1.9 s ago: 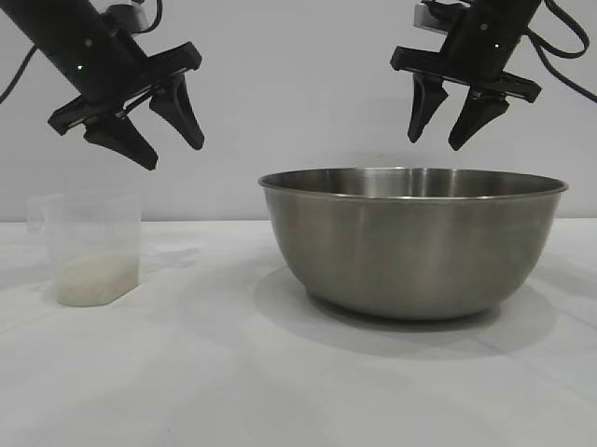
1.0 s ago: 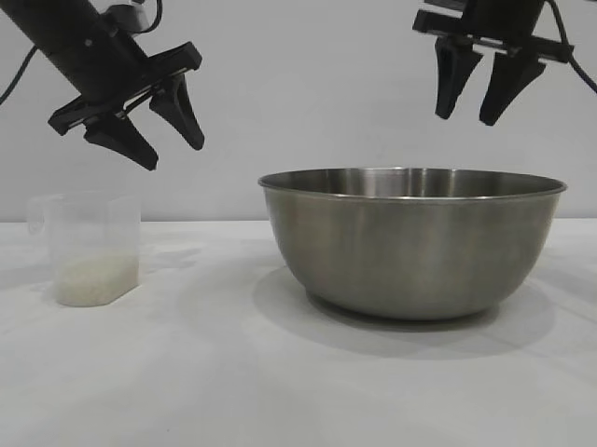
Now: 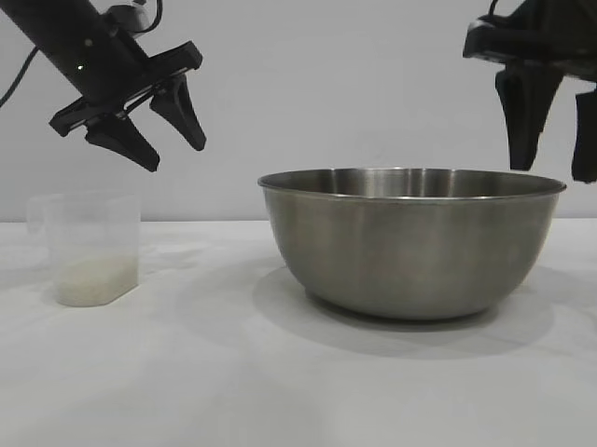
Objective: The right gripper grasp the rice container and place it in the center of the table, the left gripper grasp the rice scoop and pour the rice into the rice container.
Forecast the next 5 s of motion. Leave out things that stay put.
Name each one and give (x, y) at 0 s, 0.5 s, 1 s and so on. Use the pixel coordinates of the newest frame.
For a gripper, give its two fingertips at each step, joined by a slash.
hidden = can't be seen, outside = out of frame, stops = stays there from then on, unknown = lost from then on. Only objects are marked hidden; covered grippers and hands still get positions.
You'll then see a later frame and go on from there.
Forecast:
stainless steel bowl: (413, 240) (399, 238) (372, 240) (332, 242) (324, 242) stops
left gripper: (154, 168)/(201, 147) (154, 168)/(201, 147) (154, 168)/(201, 147) (154, 168)/(201, 147) (154, 168)/(201, 147) (153, 167)/(201, 147) (152, 167)/(200, 146) (152, 167)/(200, 146) (152, 168)/(199, 147) (151, 168)/(198, 149) (128, 141)/(176, 122)
right gripper: (521, 168)/(585, 180) (511, 197)/(547, 205) (489, 219)/(505, 224) (451, 223)/(468, 230) (399, 199)/(466, 219) outside outside outside outside outside outside

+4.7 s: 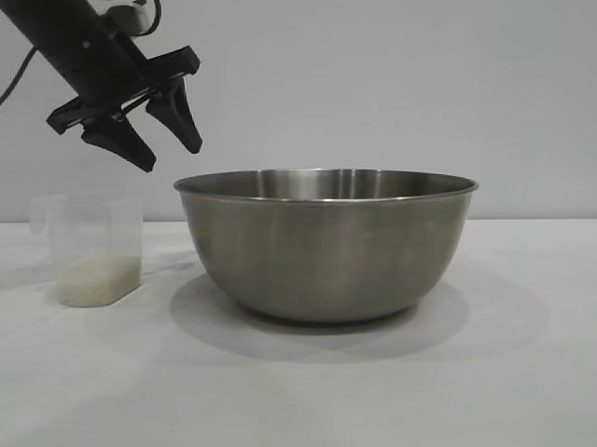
left gripper: (150, 169)/(197, 150) (116, 126)/(164, 106) (81, 83)/(131, 62) (26, 37)/(79, 16) outside outside outside outside outside outside outside

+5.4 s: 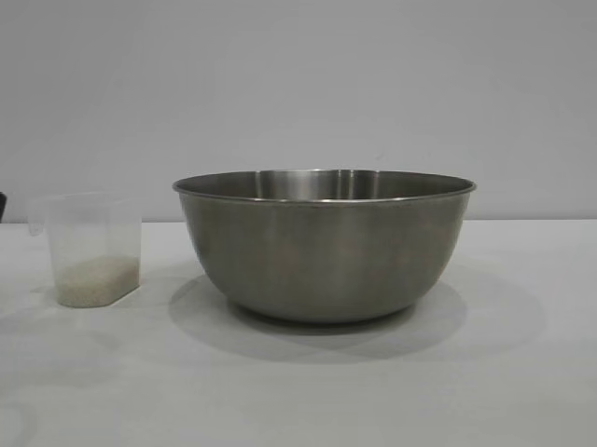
clear plastic measuring cup: (91, 247) (92, 247) (102, 244) (115, 198) (128, 153) (184, 67) (242, 32) (260, 40) (290, 45) stops
left gripper: (0, 216)/(4, 199) (30, 219)/(23, 192) (55, 214)/(54, 194) (73, 167)/(73, 151) (90, 120)/(92, 108) (132, 47)/(132, 38) outside outside outside outside outside

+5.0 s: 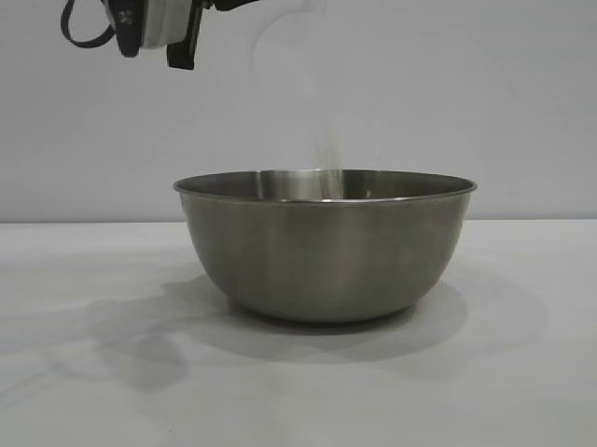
clear plastic measuring cup: (291, 48) (292, 46) (295, 43) (282, 32) (236, 28) (130, 93) (91, 226) (108, 236) stops
left gripper: outside outside outside outside outside (91, 89)/(94, 81) (88, 198)/(91, 190) (95, 217)/(98, 209) (38, 228)/(52, 200) (13, 174)/(20, 158) outside

